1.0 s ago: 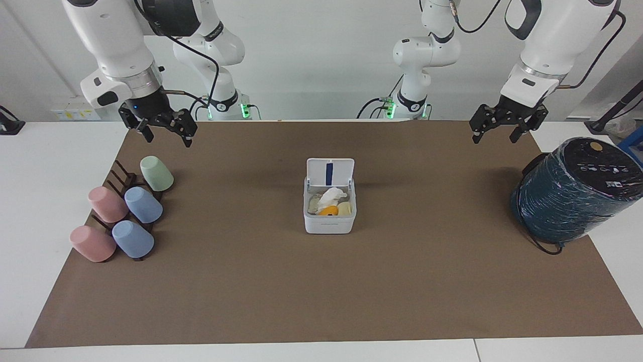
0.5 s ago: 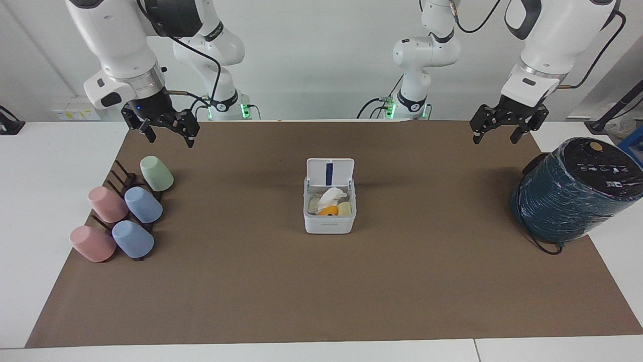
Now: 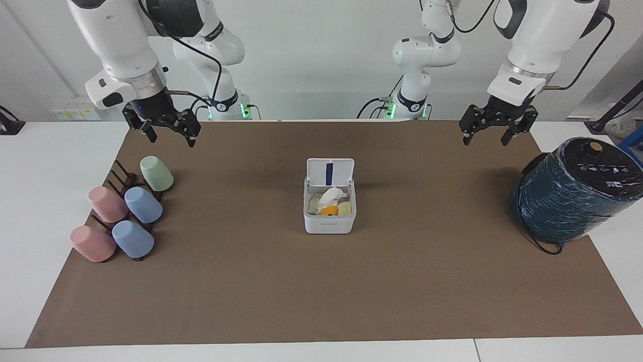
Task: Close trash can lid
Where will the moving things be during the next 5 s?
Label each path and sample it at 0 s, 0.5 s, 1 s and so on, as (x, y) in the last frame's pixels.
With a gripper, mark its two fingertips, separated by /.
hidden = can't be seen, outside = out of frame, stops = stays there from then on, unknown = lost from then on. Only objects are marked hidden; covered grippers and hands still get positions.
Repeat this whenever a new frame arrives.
white trash can lid: (330, 172) (330, 172) (330, 172) (330, 178) (330, 187) (330, 194) stops
robot's left gripper: (468, 143)/(503, 143) (398, 149)/(421, 150) (355, 145)/(365, 146) (339, 175)/(350, 176) (339, 190)/(349, 191) (332, 208)/(341, 209) (331, 214)/(335, 214) (332, 215)/(332, 215) (331, 216)/(331, 216) (330, 217)/(330, 217) (371, 213)/(371, 213)

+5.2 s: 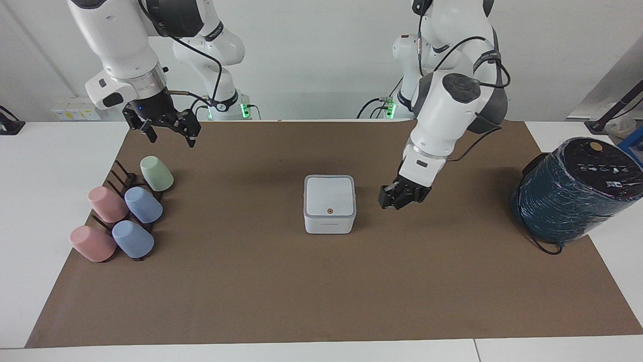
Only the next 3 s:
robot's left gripper: (395, 210)/(395, 210) (465, 187)/(465, 187) (503, 147)/(506, 147) (493, 144)/(525, 147) (501, 144)/(538, 146) (502, 144)/(539, 145) (496, 142)/(532, 143)

